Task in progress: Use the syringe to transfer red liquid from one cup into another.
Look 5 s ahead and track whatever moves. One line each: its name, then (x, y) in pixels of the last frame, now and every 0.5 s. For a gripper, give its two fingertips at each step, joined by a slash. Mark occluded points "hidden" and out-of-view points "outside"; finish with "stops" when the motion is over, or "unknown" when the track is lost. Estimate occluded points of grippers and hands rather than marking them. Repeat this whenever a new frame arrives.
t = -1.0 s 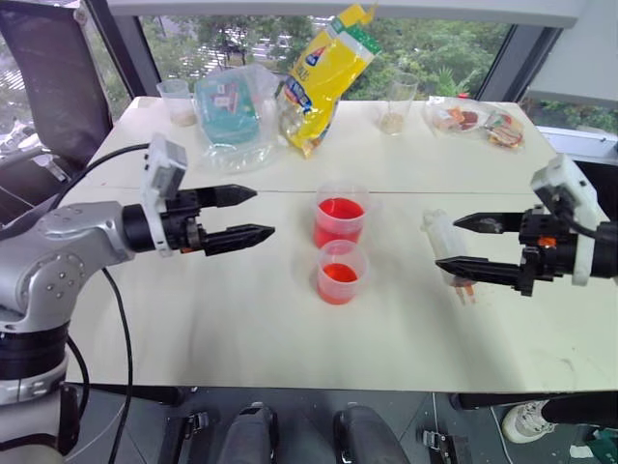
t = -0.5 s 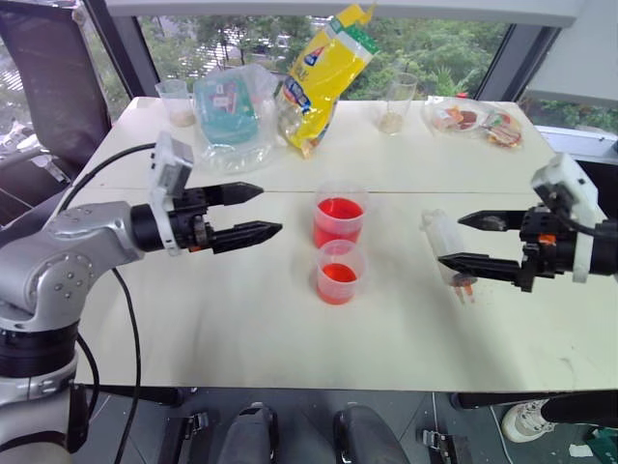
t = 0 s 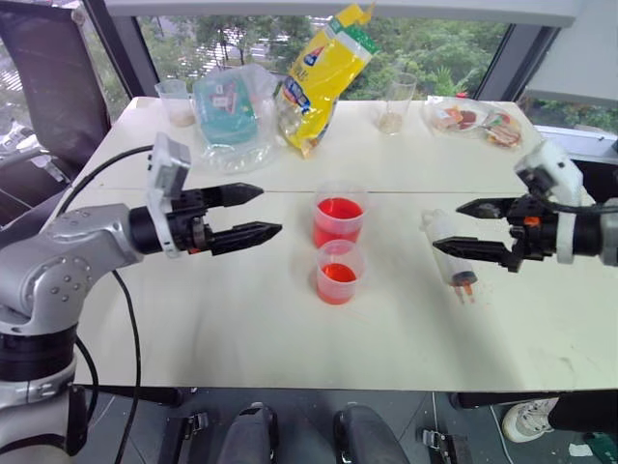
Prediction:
clear plastic syringe: (449, 249) (452, 249) (455, 249) (441, 219) (370, 116) (339, 167) (328, 180) (330, 182) (333, 181) (335, 179) (336, 175)
left gripper: (264, 191)/(282, 226) (266, 193)/(286, 228) (268, 195)/(289, 231) (265, 182)/(287, 218) (260, 139)/(283, 172) (295, 120)/(316, 152) (329, 121)/(349, 152) (343, 133)/(361, 164) (345, 136)/(350, 141) (346, 131)/(351, 137) (347, 122)/(352, 128)
right gripper: (456, 210)/(432, 244) (456, 215)/(432, 242) (456, 219)/(432, 240) (442, 193)/(417, 207) (381, 87)/(351, 96) (351, 142)/(323, 151) (339, 158)/(313, 170) (341, 160)/(315, 173) (343, 159)/(316, 169) stops

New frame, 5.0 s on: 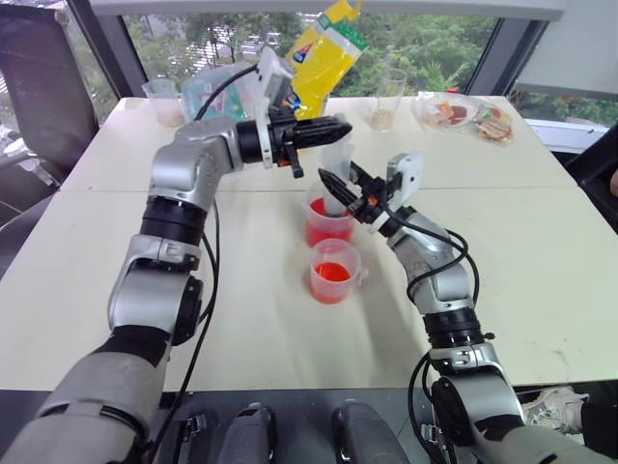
clear plastic syringe: (336, 175) (337, 169) (334, 157) (344, 157) (344, 182) (344, 207) (345, 205) (336, 208) (336, 211) (349, 179) (402, 171)
left gripper: (347, 122)/(352, 128) (344, 110)/(356, 130) (297, 111)/(316, 147) (303, 112)/(321, 146) (323, 112)/(339, 145) (344, 113)/(357, 144) (354, 134)/(358, 140) (346, 143)/(350, 149) (345, 147)/(349, 152) (310, 140)/(323, 175) (289, 165)/(304, 201)
right gripper: (346, 159)/(318, 169) (347, 156)/(319, 165) (344, 142)/(315, 153) (355, 143)/(324, 155) (353, 166)/(324, 181) (352, 189)/(323, 207) (353, 188)/(324, 204) (345, 186)/(315, 202) (344, 185)/(314, 201) (359, 153)/(327, 166) (410, 145)/(379, 156)

